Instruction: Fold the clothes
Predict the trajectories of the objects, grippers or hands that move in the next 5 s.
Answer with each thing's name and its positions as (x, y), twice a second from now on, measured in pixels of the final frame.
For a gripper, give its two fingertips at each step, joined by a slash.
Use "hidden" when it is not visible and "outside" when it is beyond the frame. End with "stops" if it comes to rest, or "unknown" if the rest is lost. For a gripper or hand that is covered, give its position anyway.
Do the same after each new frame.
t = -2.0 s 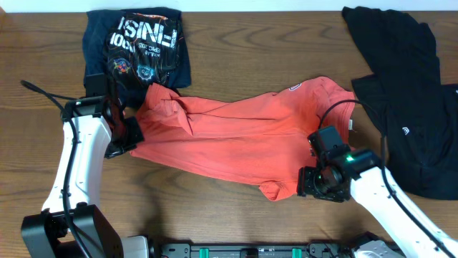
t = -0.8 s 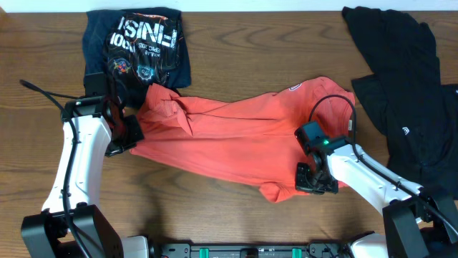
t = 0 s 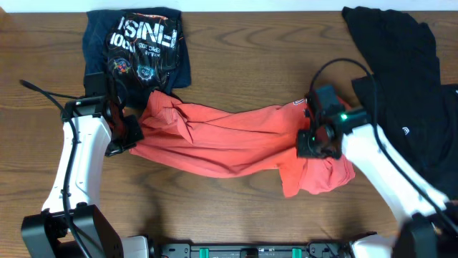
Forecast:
red T-shirt: (247, 142) (247, 142) (250, 140) (250, 140) (250, 140) (250, 140) (250, 140) (250, 140) (250, 141) (253, 147) (258, 156)
robot's left gripper: (129, 143)/(129, 143) (129, 143)/(129, 142) (129, 143)/(129, 142) (129, 143)/(129, 142) (128, 142)/(129, 142) (128, 142)/(129, 141) (128, 142)/(129, 142) (128, 142)/(129, 141) (128, 142)/(129, 141) (120, 136)/(121, 135) (118, 140)/(119, 140)
robot's right gripper: (304, 149)/(308, 149) (307, 156)/(333, 158) (297, 188)/(319, 194) (307, 195)/(319, 199) (313, 177)/(329, 185) (291, 164)/(310, 168) (301, 180)/(317, 181) (310, 181)/(322, 183) (317, 182)/(317, 182) (347, 175)/(347, 175) (354, 173)/(354, 173)

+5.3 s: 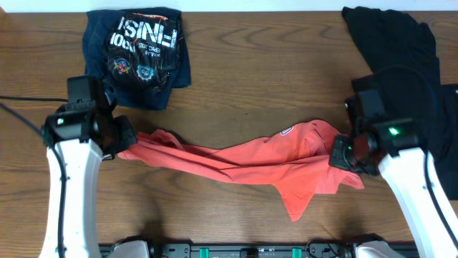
red T-shirt: (261, 162) (258, 162) (258, 162) (258, 162) (258, 162) (258, 162) (258, 161) (252, 160) stops
robot's left gripper: (120, 142)/(121, 141) (126, 137)/(127, 137) (128, 140)/(129, 140) (129, 145)/(129, 144) (124, 152)/(125, 152) (119, 157)/(119, 157) (119, 158)/(120, 157) (119, 158)/(120, 158) (118, 154)/(119, 153) (114, 158)/(124, 153) (105, 155)/(132, 143)
robot's right gripper: (342, 160)/(342, 160) (338, 142)/(338, 142) (323, 143)/(340, 148) (299, 178)/(310, 179) (294, 194)/(308, 196) (289, 201)/(314, 205) (295, 201)/(295, 201) (297, 168)/(297, 168) (295, 145)/(295, 145) (288, 146)/(317, 149) (293, 128)/(329, 131)

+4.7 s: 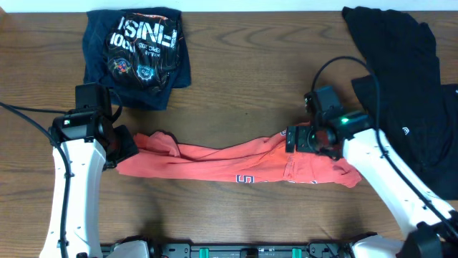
red T-shirt: (250, 162) (250, 162) (251, 162) (247, 159) (242, 155) (251, 155) (257, 155) (259, 156) (259, 156) (258, 156) (270, 152)
robot's left gripper: (107, 159)/(129, 149) (114, 155)/(141, 146) (139, 158)/(151, 155) (140, 150)/(141, 150) (141, 136)/(142, 136) (184, 134)/(186, 134) (213, 136)/(218, 137) (221, 142)/(254, 147) (185, 105)/(221, 103) (156, 107)/(193, 101) (143, 106)/(181, 100)
robot's right gripper: (289, 141)/(323, 144) (294, 129)/(330, 131) (294, 130)/(330, 132) (296, 135)/(331, 136) (295, 134)/(331, 135) (295, 134)/(331, 135) (295, 134)/(331, 135) (301, 134)/(336, 138) (307, 151)/(338, 163) (306, 159)/(325, 168) (318, 149)/(318, 149)

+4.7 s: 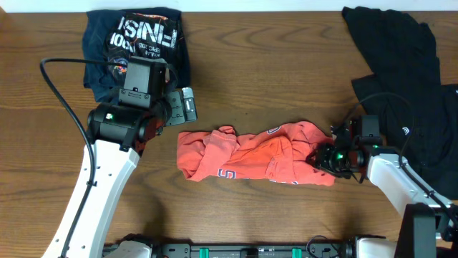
red T-shirt: (258, 156) (276, 151) (279, 149) (250, 155) (225, 165) (213, 168) (211, 190) (213, 194) (215, 195) (218, 183) (228, 153)
robot's left gripper: (152, 106)/(190, 101) (135, 107)/(174, 99) (130, 109)/(168, 100) (100, 113)/(138, 99) (99, 119)/(135, 104) (102, 115)/(136, 101) (99, 115)/(134, 100) (111, 126)/(145, 111) (97, 129)/(130, 111) (96, 128)/(128, 110) (114, 117)/(146, 102)
robot's right gripper: (308, 159)/(315, 162) (333, 140)/(333, 140) (328, 119)/(328, 119) (246, 141)/(246, 141) (220, 146)/(220, 146) (213, 140)/(213, 140) (195, 232)/(208, 202) (214, 165)/(239, 141) (202, 166)/(218, 149) (215, 137)/(215, 137) (253, 101)/(253, 101)

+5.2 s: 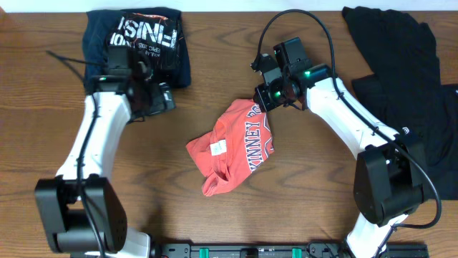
red T-shirt: (235, 145) (242, 120) (240, 116) (240, 116) (245, 117) (253, 113) (253, 113) (219, 58) (175, 19) (144, 26) (140, 32)
robot's left gripper: (139, 111)/(171, 102) (140, 116)/(174, 107) (168, 123)/(200, 119) (201, 126)/(229, 113) (211, 135)/(238, 120) (226, 134)/(247, 118) (230, 122)/(231, 122) (200, 57)/(201, 56) (153, 3)/(154, 2) (128, 41)/(128, 40) (106, 55)/(108, 39)
robot's right gripper: (256, 98)/(256, 98) (232, 75)/(242, 68) (261, 76)/(290, 67) (311, 75)/(342, 81) (312, 76)/(343, 82) (312, 77)/(343, 83) stops

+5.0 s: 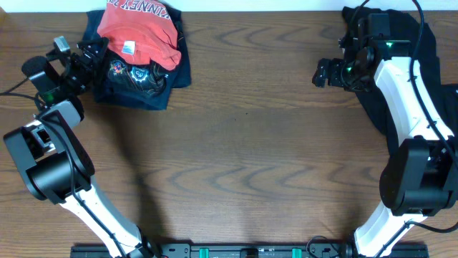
robot's left gripper: (106, 55)/(108, 39) (103, 19)/(110, 11) (149, 42)/(173, 27) (149, 96)/(181, 81) (146, 96)/(178, 82) (146, 96)/(178, 82) (146, 96)/(178, 82) (146, 96)/(178, 82) (146, 97)/(178, 83) (151, 91)/(190, 92) (144, 140)/(180, 147)
robot's right gripper: (314, 80)/(346, 85) (301, 76)/(331, 76) (302, 71)/(340, 62) (291, 78)/(327, 68) (296, 91)/(332, 81) (326, 112)/(369, 99) (321, 143)/(360, 136) (320, 148)/(358, 142) stops

